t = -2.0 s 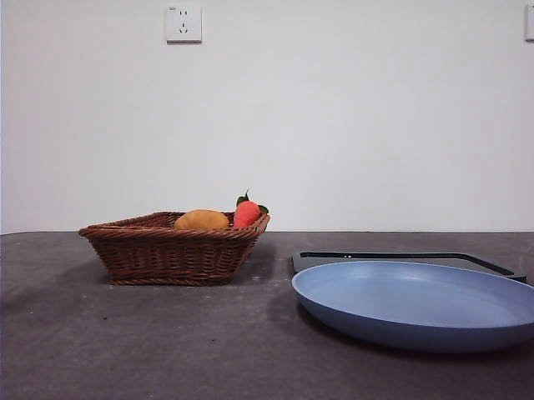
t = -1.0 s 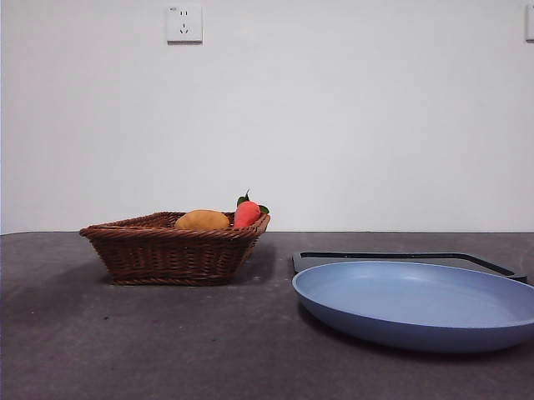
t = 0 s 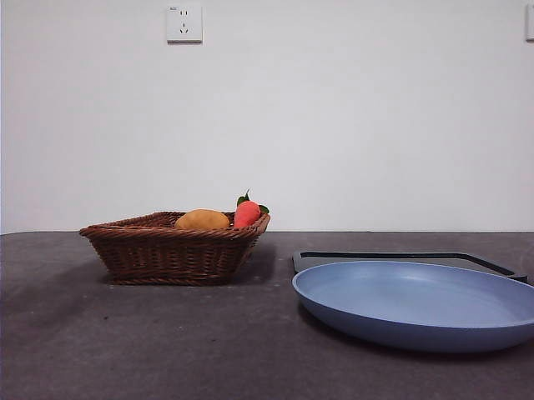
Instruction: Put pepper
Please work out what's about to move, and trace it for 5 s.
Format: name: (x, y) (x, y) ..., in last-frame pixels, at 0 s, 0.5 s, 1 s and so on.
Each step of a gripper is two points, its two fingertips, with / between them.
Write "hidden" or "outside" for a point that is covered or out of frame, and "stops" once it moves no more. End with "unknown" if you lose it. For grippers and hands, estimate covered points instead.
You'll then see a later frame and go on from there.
blue plate: (420, 303) (420, 303) (420, 303) (415, 292) (437, 154) (466, 65) (466, 67) (466, 67) (466, 67) (465, 70) (449, 104)
left gripper: outside outside outside outside (110, 114)/(151, 96) (165, 209)/(204, 208) (171, 244)/(207, 242) (166, 251)/(205, 249) (167, 252)/(203, 250) (177, 235)/(198, 235) (198, 145)/(228, 150)
right gripper: outside (477, 252)/(526, 267) (490, 293)/(514, 306) (494, 273)/(507, 286) (523, 135)/(532, 147) outside outside outside outside outside outside

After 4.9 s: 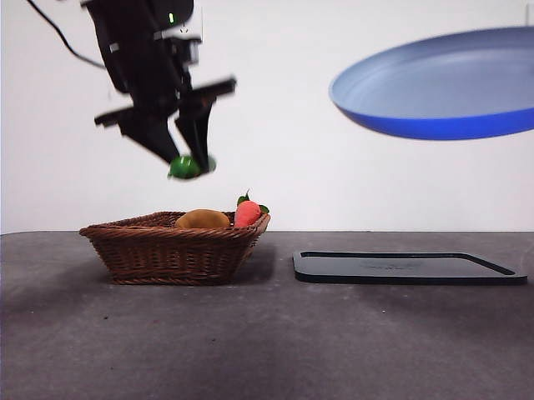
blue plate: (461, 82) (407, 185) (396, 182) (395, 185) (407, 196) (404, 219) (390, 249) stops
green pepper: (192, 166) (301, 69) (350, 129) (383, 171) (389, 182) (393, 212) (384, 246) stops
left gripper: (179, 165)/(204, 172) (273, 70)/(318, 68) (324, 134)/(365, 134) (360, 169)/(398, 167) (367, 105)/(403, 91) outside outside outside outside outside outside
right gripper: outside (490, 179)/(500, 187) (483, 176)/(491, 185) (486, 178)/(495, 188) (500, 188)/(509, 197) (481, 214)/(488, 223) (458, 243)/(466, 252) (464, 201)/(485, 211) (468, 176)/(496, 187) outside outside

